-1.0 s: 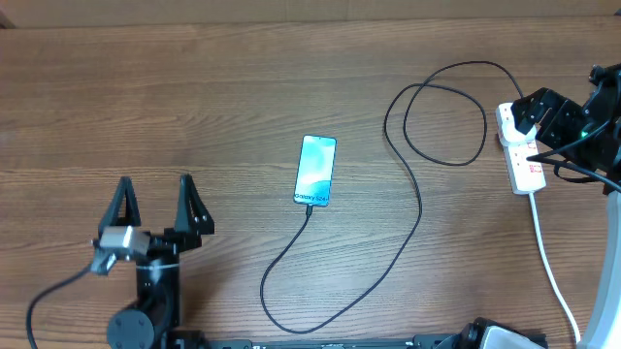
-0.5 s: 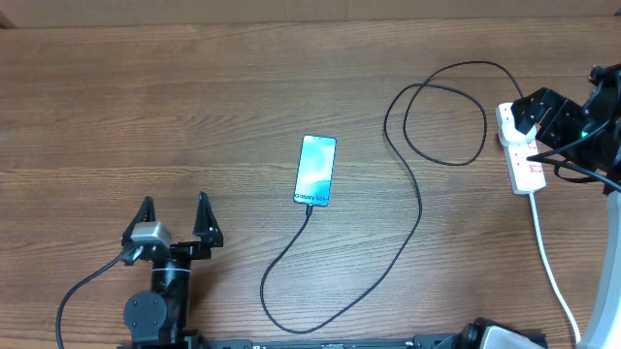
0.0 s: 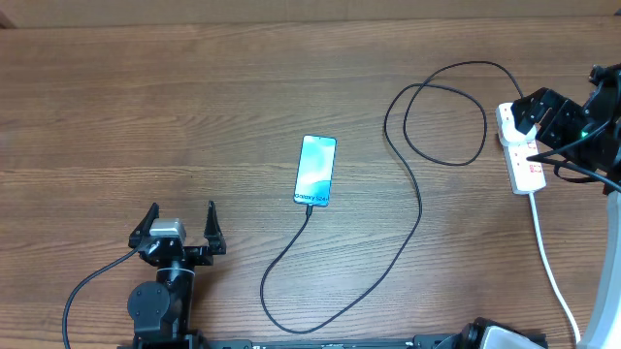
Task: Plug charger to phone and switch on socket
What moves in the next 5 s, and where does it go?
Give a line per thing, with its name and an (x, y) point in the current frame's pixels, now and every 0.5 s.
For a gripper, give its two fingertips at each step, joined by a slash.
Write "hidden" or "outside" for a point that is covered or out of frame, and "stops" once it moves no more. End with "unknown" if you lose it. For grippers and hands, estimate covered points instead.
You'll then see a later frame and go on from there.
robot's right gripper: (515, 108)/(561, 133) (516, 108)/(561, 133) (516, 108)/(561, 133) (515, 96)/(561, 118) (444, 125)/(491, 124) (432, 181)/(480, 170) (438, 198)/(486, 192) (444, 196)/(493, 192) stops

